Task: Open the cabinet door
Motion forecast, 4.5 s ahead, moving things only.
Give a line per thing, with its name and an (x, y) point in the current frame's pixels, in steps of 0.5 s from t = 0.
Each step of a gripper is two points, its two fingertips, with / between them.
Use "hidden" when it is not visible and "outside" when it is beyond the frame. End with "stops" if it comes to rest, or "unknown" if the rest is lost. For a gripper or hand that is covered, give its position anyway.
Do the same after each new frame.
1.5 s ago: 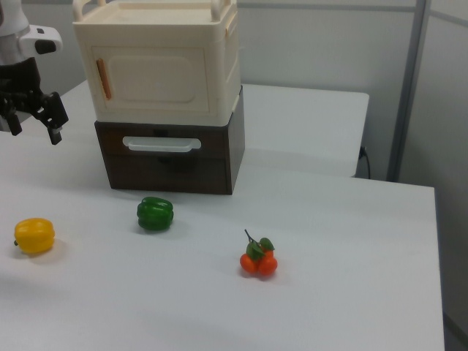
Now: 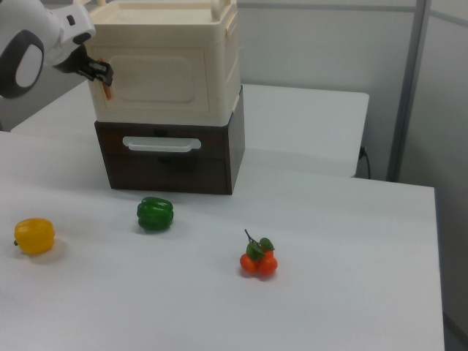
cream cabinet door with orange handle: (152, 79) (152, 79) (152, 79) (152, 79) (152, 80) (151, 83) (157, 89) (163, 95) (178, 101) (194, 104)
gripper: (110, 82)/(95, 78) (113, 79)/(97, 75) (108, 76)/(94, 73) (108, 73)/(99, 72) (105, 74)/(100, 73) (100, 81)/(95, 80) (98, 95)/(93, 94) (116, 125)/(115, 125) (157, 150)/(140, 144) (160, 153)/(120, 138)

